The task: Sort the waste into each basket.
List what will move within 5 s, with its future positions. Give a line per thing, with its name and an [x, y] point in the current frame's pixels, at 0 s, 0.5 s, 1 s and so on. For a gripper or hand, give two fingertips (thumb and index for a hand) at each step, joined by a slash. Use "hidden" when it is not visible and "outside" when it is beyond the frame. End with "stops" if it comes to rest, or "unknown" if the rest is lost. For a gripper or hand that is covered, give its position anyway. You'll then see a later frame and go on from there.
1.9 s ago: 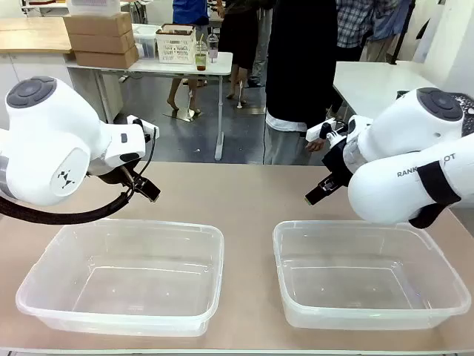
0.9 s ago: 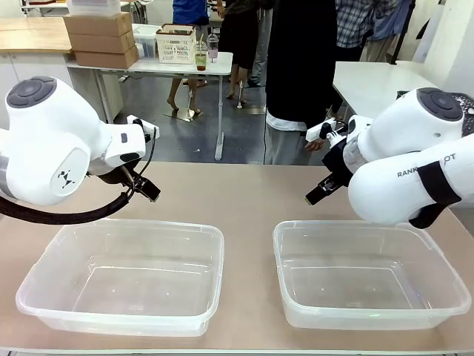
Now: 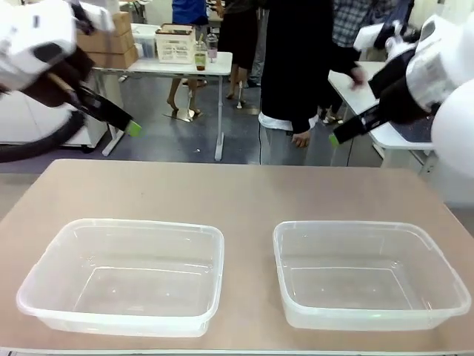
dark gray perforated basket: [443, 121] [443, 121] [421, 148] [400, 176] [391, 187] stops
crushed red can: hidden [438, 108] [417, 135] [396, 163] hidden hidden hidden hidden hidden hidden hidden
crushed red can: hidden [447, 115] [422, 145] [398, 175] hidden hidden hidden hidden hidden [412, 203] [407, 201]
hand on the left: [307, 143]/[301, 147] [259, 156]/[254, 163] [258, 158]/[253, 164] [256, 160]/[252, 164] [283, 167]/[278, 172] [329, 178]/[324, 184] [374, 190]/[370, 196] [396, 191]/[395, 199] [402, 185]/[406, 198] [407, 179]/[417, 196] [399, 168]/[402, 184]
hand on the right: [354, 86]/[364, 86] [408, 98]/[416, 100] [409, 116]/[419, 123] [411, 134]/[422, 146] outside outside outside outside outside [396, 163]/[405, 169] [401, 167]/[413, 184]
robot's left gripper: [135, 130]/[104, 112] [75, 107]/[63, 117] outside outside outside outside outside [59, 237]/[24, 233] [64, 232]/[28, 226] [73, 249]/[36, 240] [54, 258]/[42, 255]
robot's right gripper: [368, 127]/[334, 140] [427, 109]/[407, 91] outside outside/[470, 76] [374, 133]/[354, 109] [239, 217]/[204, 222] [254, 230]/[213, 232] [257, 259]/[208, 260] [254, 265]/[207, 265] [243, 273]/[197, 271] [230, 280]/[202, 279]

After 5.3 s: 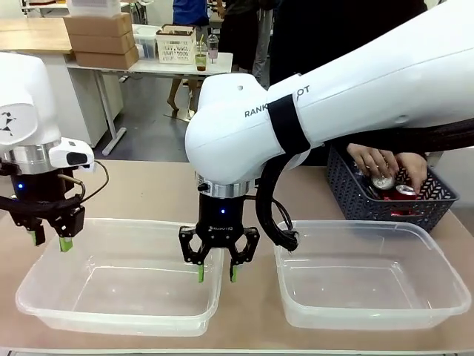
clear plastic bin: [124, 276] [121, 271] [143, 250] [165, 229] [173, 218] [180, 213] [207, 197] [233, 194] [247, 205] [252, 214] [252, 214]
crushed red can: [384, 185] hidden hidden hidden [390, 177] [385, 175] hidden [387, 177] stops
crushed red can: [404, 200] [404, 203] [399, 201] [394, 199] [386, 197] [382, 197] [387, 203] [384, 200] stops
clear plastic bottle with purple label: [396, 204] [404, 208] [404, 206] [404, 205] [403, 201] [404, 199] [405, 202] [404, 200] stops
hand on the left: [395, 162]/[393, 177] [400, 185]/[401, 202] [399, 185]/[401, 201] [397, 185]/[400, 199] [387, 174]/[389, 191] [371, 160]/[369, 174] [389, 172]/[393, 187] [390, 166]/[391, 183] outside outside outside
hand on the right: [404, 169]/[417, 193] [393, 163]/[420, 188] [393, 163]/[418, 185] [393, 163]/[416, 182] [389, 165]/[411, 183] [389, 160]/[400, 183] [390, 154]/[405, 180] [387, 156]/[408, 183] [384, 158]/[401, 182] [384, 160]/[394, 177] [386, 165]/[393, 174]
robot's left gripper: [62, 249]/[43, 245] [56, 244]/[51, 243] [42, 239]/[38, 239] [54, 207]/[49, 207] [89, 183]/[84, 183] [92, 185]/[86, 185] [122, 172]/[118, 172] [153, 158]/[149, 158] [172, 185]/[168, 185] stops
robot's right gripper: [222, 283]/[212, 282] [220, 281]/[213, 281] [224, 271]/[220, 271] [267, 233]/[262, 234] [287, 231]/[283, 231] [290, 222]/[287, 222] [309, 201]/[305, 200] [332, 198]/[329, 198] [343, 215]/[339, 215] [342, 220]/[338, 219] [342, 220]/[339, 219]

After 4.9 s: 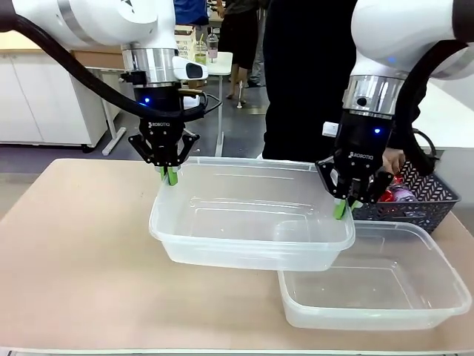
crushed red can: [389, 174] hidden hidden hidden [200, 218] stops
crushed red can: [385, 198] [385, 198] [388, 199] [391, 200] [393, 200] hidden [261, 194] [251, 204] [241, 214] [237, 218] [236, 218]
crushed black Pepsi can: hidden hidden hidden hidden hidden hidden hidden hidden [268, 189] [275, 209] [280, 222]
hand on the left: outside [341, 116]/[335, 133] [327, 119]/[324, 134] [313, 123]/[313, 135] [319, 119]/[318, 139] [314, 139]/[298, 166] [273, 180]/[246, 197] [272, 178]/[253, 192] [271, 177]/[259, 187] [262, 148]/[258, 159] [252, 119]/[249, 139]
hand on the right: [386, 165]/[393, 174] outside outside outside [368, 160]/[386, 171] [359, 135]/[371, 149] [385, 174]/[400, 186] outside outside [415, 119]/[416, 130] outside

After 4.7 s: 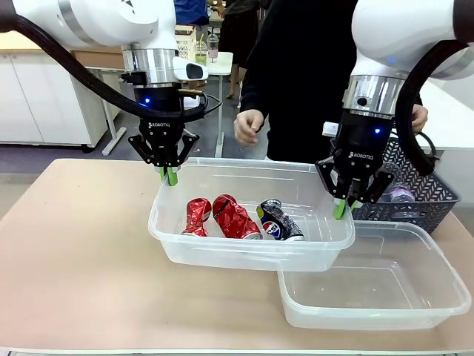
clear plastic bin: [252, 214] [252, 214] [248, 203] [244, 168] [250, 168] [248, 167] [248, 166] [229, 167] [205, 168] [181, 170] [157, 171]
crushed red can: [196, 219] [196, 219] [198, 209] [197, 174] [204, 174] [200, 174] [200, 173] [188, 171] [173, 170] [157, 168] [142, 166]
crushed red can: [236, 218] [236, 218] [233, 208] [231, 173] [234, 173] [232, 172] [232, 171] [215, 172] [195, 173] [174, 174] [153, 175]
crushed black Pepsi can: [280, 222] [280, 222] [276, 213] [268, 176] [271, 176] [269, 175] [269, 174] [247, 176] [220, 179] [192, 182] [165, 185]
hand on the left: [256, 130]/[256, 142] [250, 112]/[245, 136] [197, 115]/[212, 151] [196, 115]/[217, 156] [200, 119]/[218, 157] [199, 119]/[216, 155] [199, 120]/[216, 155] [188, 122]/[202, 154] [176, 124]/[185, 153] [163, 127]/[168, 152] [150, 129]/[151, 151]
hand on the right: [415, 119]/[416, 130] outside [315, 119]/[299, 156] [290, 125]/[273, 163] [292, 127]/[278, 164] [290, 126]/[277, 164] [289, 126]/[276, 163] outside outside outside outside
robot's left gripper: [173, 184]/[169, 184] [173, 184]/[169, 184] [180, 171]/[176, 171] [187, 140]/[183, 140] [187, 141]/[184, 142] [186, 140]/[183, 141] [197, 135]/[170, 139] [204, 123]/[172, 128] [201, 110]/[166, 117] [201, 111]/[167, 118] [196, 96]/[160, 105]
robot's right gripper: [342, 220]/[339, 219] [342, 220]/[339, 219] [335, 212]/[331, 212] [320, 176]/[317, 176] [321, 172]/[318, 171] [321, 172]/[318, 172] [333, 167]/[305, 161] [339, 136]/[310, 117] [334, 143]/[305, 128] [335, 142]/[306, 127] [346, 140]/[316, 125]

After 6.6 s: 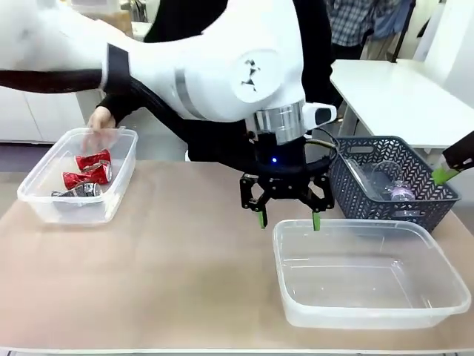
clear plastic bin: [368, 274] [368, 274] [368, 274] [368, 274] [368, 274] [369, 274] [369, 274] [344, 253] [311, 227] [279, 202] [270, 196]
hand on the left: [110, 136]/[96, 147] outside outside [358, 112]/[369, 133] [362, 127]/[371, 147] [369, 152]/[374, 171] [376, 177]/[378, 195] [378, 181]/[379, 198] [378, 179]/[380, 195] stops
hand on the right: outside outside outside [381, 159]/[415, 168] [381, 159]/[415, 172] [379, 160]/[415, 177] [378, 161]/[415, 182] [383, 163]/[414, 182] [389, 165]/[412, 181] [395, 167]/[411, 180] [395, 163]/[414, 178]
robot's left gripper: [317, 229]/[268, 226] [322, 235]/[273, 231] [317, 249]/[271, 246] [319, 254]/[272, 251] [307, 257]/[263, 253] [299, 269]/[268, 264] [287, 266]/[278, 264] [281, 260]/[278, 259] [268, 235]/[264, 235] [198, 194]/[195, 194] [180, 187]/[177, 187]
robot's right gripper: [445, 171]/[408, 162] outside/[435, 181] [443, 247]/[400, 241] [463, 255]/[416, 247] [467, 278]/[418, 273] [451, 276]/[437, 274] [446, 274]/[441, 273] [446, 275]/[441, 274] [454, 251]/[450, 250] [384, 196]/[380, 196] [344, 190]/[340, 189]

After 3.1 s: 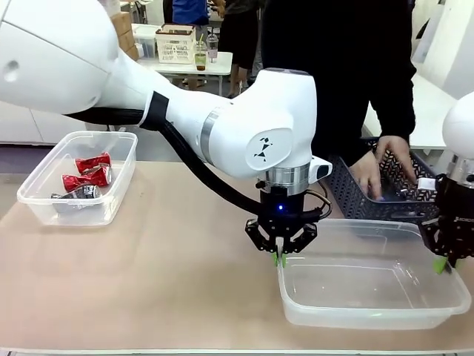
clear plastic bin: [370, 274] [337, 248] [305, 222] [273, 197] [269, 196] stops
clear plastic cup: [388, 182] [388, 182] [388, 182] [388, 182] [396, 179] [404, 177] [385, 177] [379, 185] [337, 131] [282, 104] [302, 180]
clear plastic bottle with purple label: [395, 199] [396, 196] [398, 193] [400, 191] [403, 192] [406, 194] [384, 187] [381, 193] [383, 192] [382, 184] [371, 148]
hand on the left: [378, 182]/[378, 200] [378, 180]/[379, 197] [378, 179]/[380, 195] [378, 178]/[381, 192] [375, 179]/[381, 194] [372, 180]/[381, 195] [372, 172]/[370, 181] outside [322, 102]/[320, 126] [290, 88]/[277, 118] [290, 126]/[278, 142]
hand on the right: [378, 162]/[415, 183] [384, 163]/[413, 182] [390, 165]/[412, 181] [396, 167]/[410, 180] [394, 162]/[415, 177] [393, 158]/[421, 174] [384, 162]/[393, 175] [366, 185]/[393, 200] [334, 148]/[348, 131] outside outside
robot's left gripper: [284, 265]/[279, 264] [280, 257]/[277, 257] [259, 228]/[255, 228] [186, 189]/[183, 189] [180, 187]/[177, 187] stops
robot's right gripper: [449, 275]/[439, 273] [446, 274]/[442, 273] [451, 238]/[446, 237] [366, 194]/[362, 193] [345, 190]/[342, 189] stops

